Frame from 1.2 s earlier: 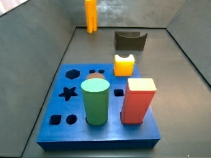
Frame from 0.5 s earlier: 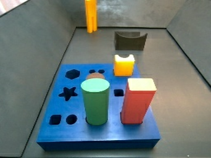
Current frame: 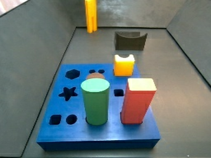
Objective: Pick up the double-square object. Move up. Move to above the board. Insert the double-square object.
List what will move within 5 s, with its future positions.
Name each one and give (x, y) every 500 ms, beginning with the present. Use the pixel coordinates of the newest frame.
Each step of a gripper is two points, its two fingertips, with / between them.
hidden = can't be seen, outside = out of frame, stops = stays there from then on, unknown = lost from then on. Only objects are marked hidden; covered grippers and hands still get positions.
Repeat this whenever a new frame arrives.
orange double-square peg: (91, 15) (91, 15) (92, 16) (93, 16) (93, 15) (92, 12) (94, 8) (98, 3) (100, 1) hidden hidden
gripper: outside (103, 3)/outside (102, 12)/(89, 7) (97, 10)/(92, 8) (98, 10)/(92, 8) (98, 7)/(92, 5) outside outside outside outside outside

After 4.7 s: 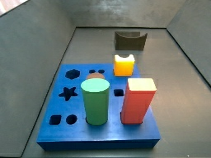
orange double-square peg: hidden (101, 0) (101, 1) (103, 5) (107, 10) (116, 20) (116, 33) (121, 44) (125, 55) (129, 65) (127, 68)
gripper: outside outside outside outside outside outside (129, 19)/(112, 15) (136, 47)/(122, 41) (137, 58)/(127, 49) (139, 59)/(134, 50) (142, 58)/(138, 49)

